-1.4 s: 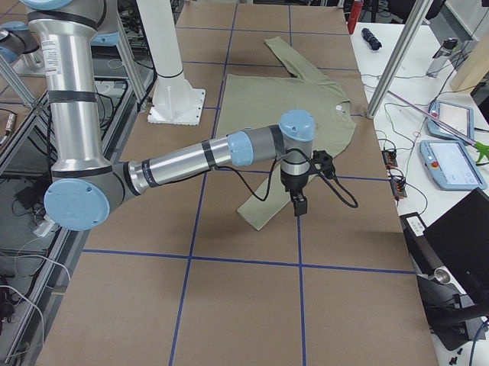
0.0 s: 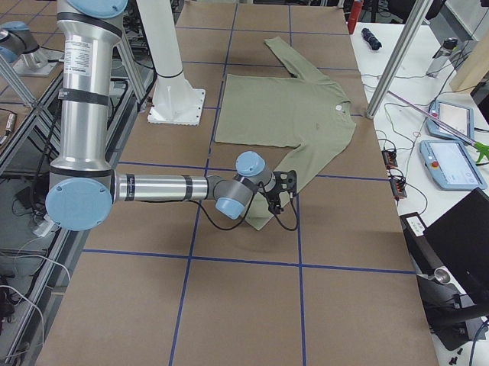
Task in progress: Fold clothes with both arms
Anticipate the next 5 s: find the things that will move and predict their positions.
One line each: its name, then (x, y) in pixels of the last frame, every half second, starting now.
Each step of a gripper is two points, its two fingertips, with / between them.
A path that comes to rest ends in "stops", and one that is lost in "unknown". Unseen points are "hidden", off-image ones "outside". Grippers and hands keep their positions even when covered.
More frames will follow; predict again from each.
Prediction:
robot's right gripper: (283, 191)/(282, 211) (267, 206)/(266, 222) (264, 211)/(263, 227) (264, 214)/(263, 229) (263, 216)/(262, 231) (262, 216)/(261, 230) (262, 217)/(260, 231) (261, 218)/(260, 233) (261, 218)/(260, 233) (261, 220)/(259, 231) (262, 220)/(261, 222)

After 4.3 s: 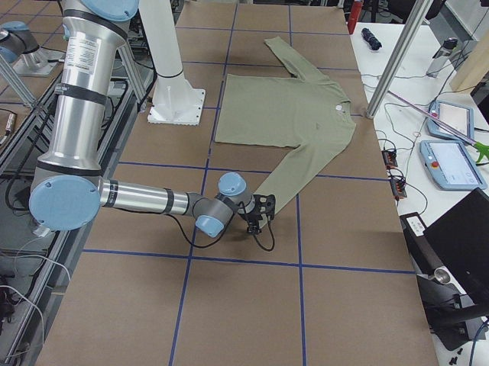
olive green long-sleeve shirt: (287, 118) (287, 118) (287, 118) (288, 117) (288, 115) (287, 112) (286, 109) stops
robot's right gripper: (261, 219)/(259, 232) (261, 220)/(260, 228) (263, 214)/(263, 214) (270, 185)/(270, 185) (293, 148)/(293, 148) (311, 104)/(311, 104) (318, 68)/(318, 68) (307, 60)/(307, 60) (306, 57)/(306, 57) (310, 52)/(309, 58) (317, 48)/(315, 58)

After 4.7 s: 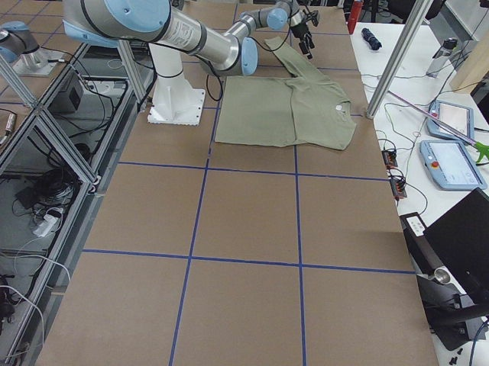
robot's left gripper: outside outside (281, 9)/(274, 15) (273, 20)/(265, 27) (269, 32)/(261, 38) (270, 38)/(263, 44) (270, 39)/(264, 44) (268, 42)/(267, 43) (275, 42)/(275, 42) (300, 40)/(300, 40) (322, 45)/(322, 45)
robot's right gripper: (313, 49)/(311, 59) (319, 49)/(319, 59) (326, 80)/(331, 94) (315, 126)/(321, 144) (299, 142)/(305, 161) (296, 143)/(301, 162) (296, 143)/(301, 162) (296, 143)/(301, 162) (296, 149)/(301, 168) (289, 169)/(297, 189) (285, 177)/(292, 197)

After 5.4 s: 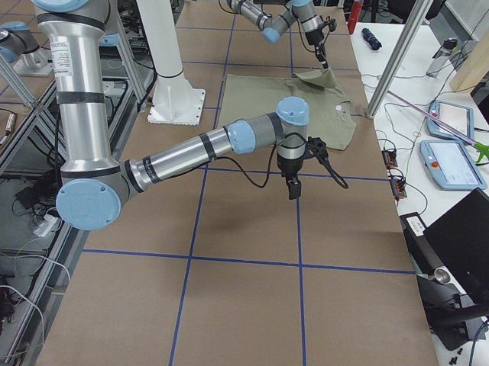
robot's left gripper: (326, 67)/(326, 67) (309, 100)/(308, 101) (294, 115)/(294, 115) (298, 108)/(293, 114) (310, 80)/(302, 88) (309, 52)/(301, 59) (307, 42)/(298, 48) stops
robot's right gripper: (285, 177)/(292, 198) (285, 177)/(292, 198) (285, 177)/(293, 198) (287, 173)/(295, 193) (303, 143)/(315, 160) (303, 113)/(313, 126) (304, 101)/(312, 111) (297, 107)/(303, 114) (295, 112)/(300, 117) (295, 116)/(300, 120) (296, 118)/(299, 120)

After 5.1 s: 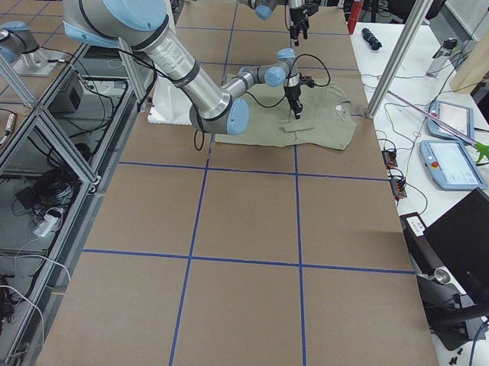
robot's left gripper: (305, 41)/(297, 47) (305, 41)/(297, 47) (304, 41)/(297, 47) (304, 41)/(296, 48) (304, 42)/(296, 48) (294, 41)/(289, 47) (268, 46)/(264, 50) (244, 63)/(244, 66) (234, 71)/(235, 74) (230, 74)/(231, 77) (228, 75)/(229, 78)
robot's right gripper: (297, 118)/(298, 119) (300, 118)/(300, 118) (306, 129)/(306, 129) (308, 138)/(308, 138) (307, 136)/(310, 138) (292, 110)/(297, 121) (258, 102)/(258, 117) (236, 112)/(232, 128) (230, 116)/(225, 131) stops

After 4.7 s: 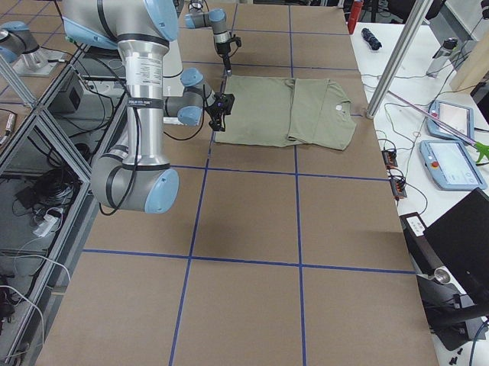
olive green long-sleeve shirt: (284, 112) (284, 112) (284, 112) (284, 112) (284, 112) (284, 112) (284, 111) (284, 111) (284, 111) (281, 110) (274, 106)
robot's left gripper: (229, 75)/(230, 77) (228, 76)/(229, 78) (228, 76)/(228, 79) (228, 77)/(228, 79) (228, 78)/(228, 78) (227, 75)/(228, 75) (227, 73)/(227, 73) (227, 73)/(227, 73) (227, 73)/(227, 73) (226, 72)/(226, 72) (214, 45)/(214, 45)
robot's right gripper: (229, 115)/(224, 131) (229, 115)/(224, 131) (229, 115)/(224, 131) (229, 116)/(224, 131) (228, 122)/(223, 136) (224, 128)/(218, 138) (221, 131)/(215, 141) (220, 134)/(214, 144) (219, 135)/(216, 140) (218, 136)/(218, 136) (209, 105)/(209, 105)

